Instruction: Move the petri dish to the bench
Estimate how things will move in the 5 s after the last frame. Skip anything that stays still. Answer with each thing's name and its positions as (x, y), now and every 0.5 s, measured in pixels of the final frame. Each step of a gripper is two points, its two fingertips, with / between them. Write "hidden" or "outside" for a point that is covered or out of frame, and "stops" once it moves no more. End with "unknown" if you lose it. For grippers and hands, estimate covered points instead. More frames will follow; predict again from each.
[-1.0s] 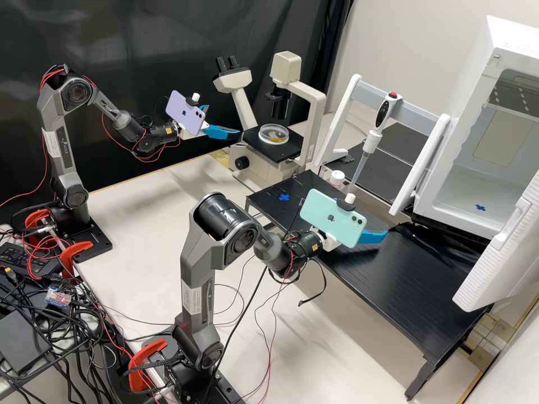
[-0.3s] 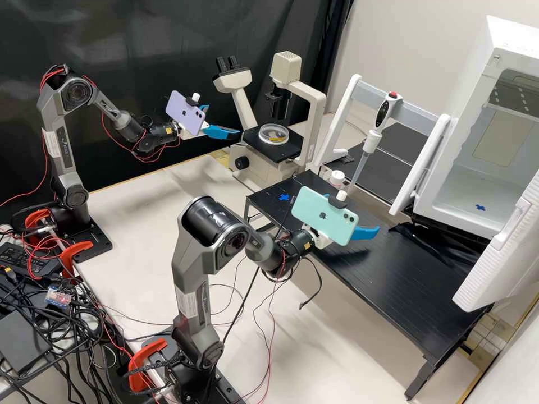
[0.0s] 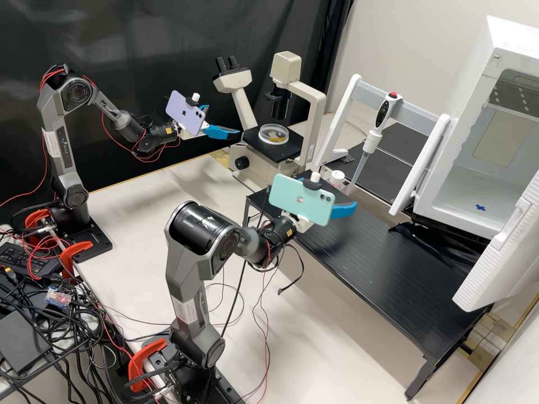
robot's right gripper: (355, 205)/(305, 181) (321, 152)/(271, 143) (303, 141)/(254, 133) (302, 135)/(255, 128) (295, 133)/(251, 125) (295, 144)/(253, 130) (287, 145)/(261, 137) (287, 146)/(261, 139) (285, 150)/(260, 142) (285, 150)/(260, 142) (288, 154)/(262, 146)

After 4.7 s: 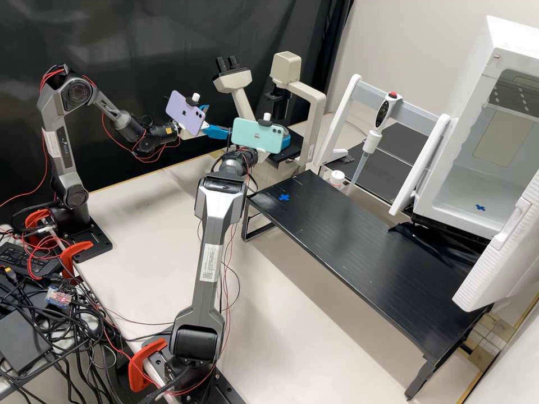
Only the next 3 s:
clear petri dish: (274, 135) (279, 148) (284, 161) (286, 179) (285, 189) stops
robot's right gripper: (285, 152)/(260, 144) (287, 152)/(259, 144) (297, 160)/(268, 149) (300, 185)/(271, 175) (299, 197)/(269, 187) (309, 202)/(260, 185) (316, 194)/(262, 176)

